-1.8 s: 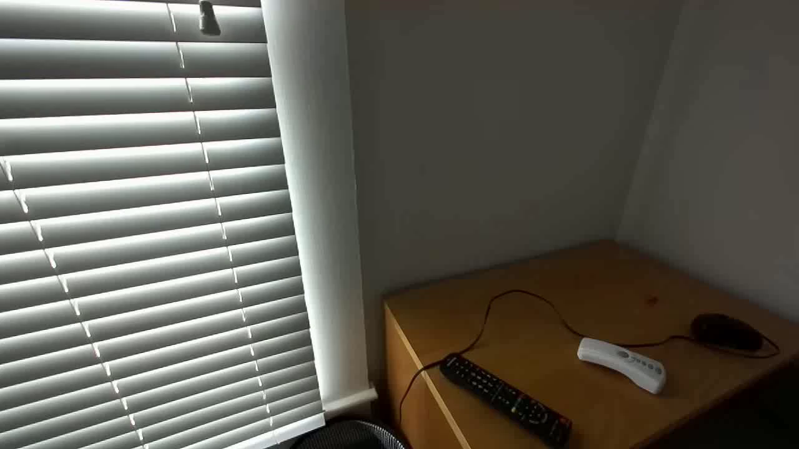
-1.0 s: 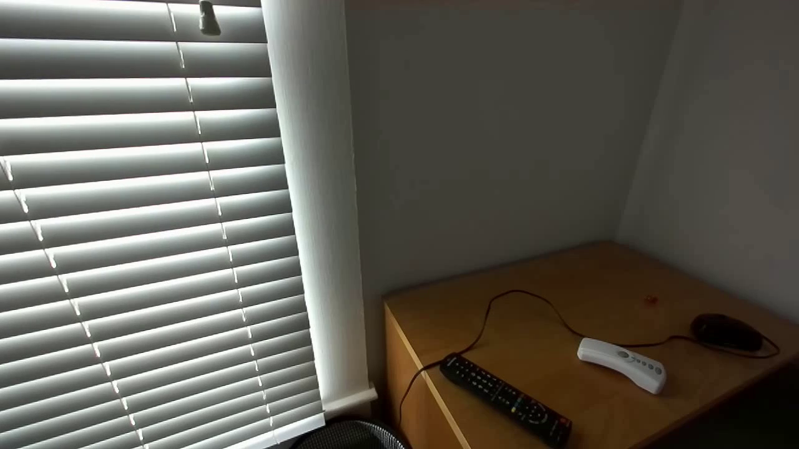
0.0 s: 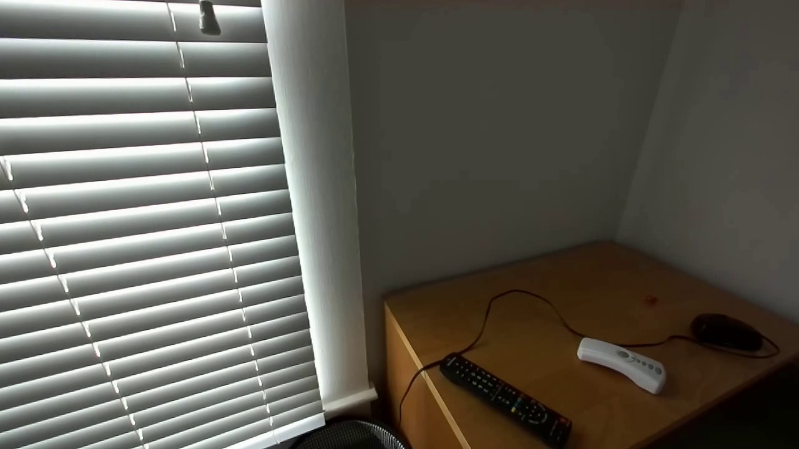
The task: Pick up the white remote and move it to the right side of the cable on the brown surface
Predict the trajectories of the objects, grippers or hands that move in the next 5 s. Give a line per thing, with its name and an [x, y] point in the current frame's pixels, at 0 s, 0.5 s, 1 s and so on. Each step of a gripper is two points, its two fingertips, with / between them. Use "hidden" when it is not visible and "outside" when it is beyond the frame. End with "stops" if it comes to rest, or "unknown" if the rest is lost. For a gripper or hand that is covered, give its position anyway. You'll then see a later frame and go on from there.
black robot gripper: outside outside outside [653, 336]/[662, 315] [643, 339]/[653, 318] [633, 342]/[644, 320] [624, 348]/[636, 326] [624, 358]/[636, 336] [627, 367]/[637, 344] [626, 370]/[636, 349] [624, 372]/[633, 354]

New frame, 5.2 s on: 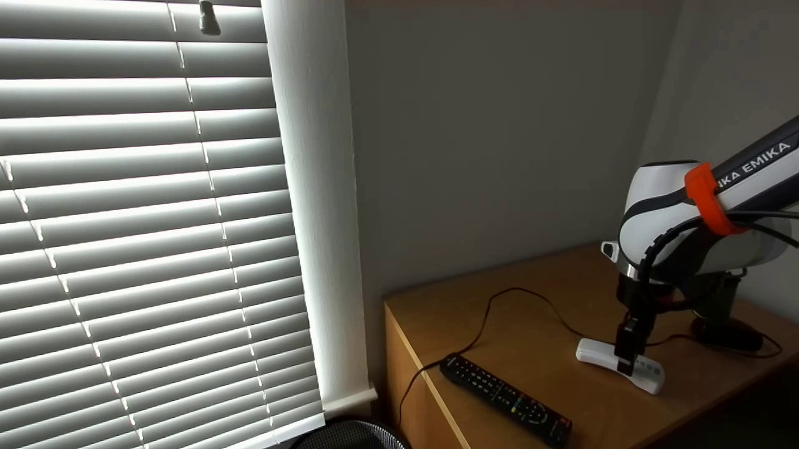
white remote: [621, 364] [621, 365] [611, 339] [605, 282] [608, 257] [612, 261] [632, 286] [643, 304] stops
black robot gripper: [624, 374]/[633, 357] [625, 379]/[634, 361] [613, 352]/[625, 335] [602, 291]/[619, 280] [601, 263]/[621, 255] [603, 267]/[624, 261] [622, 291]/[646, 286] [633, 308]/[658, 303] [633, 311]/[661, 306] [640, 304]/[673, 300] [656, 288]/[694, 284]

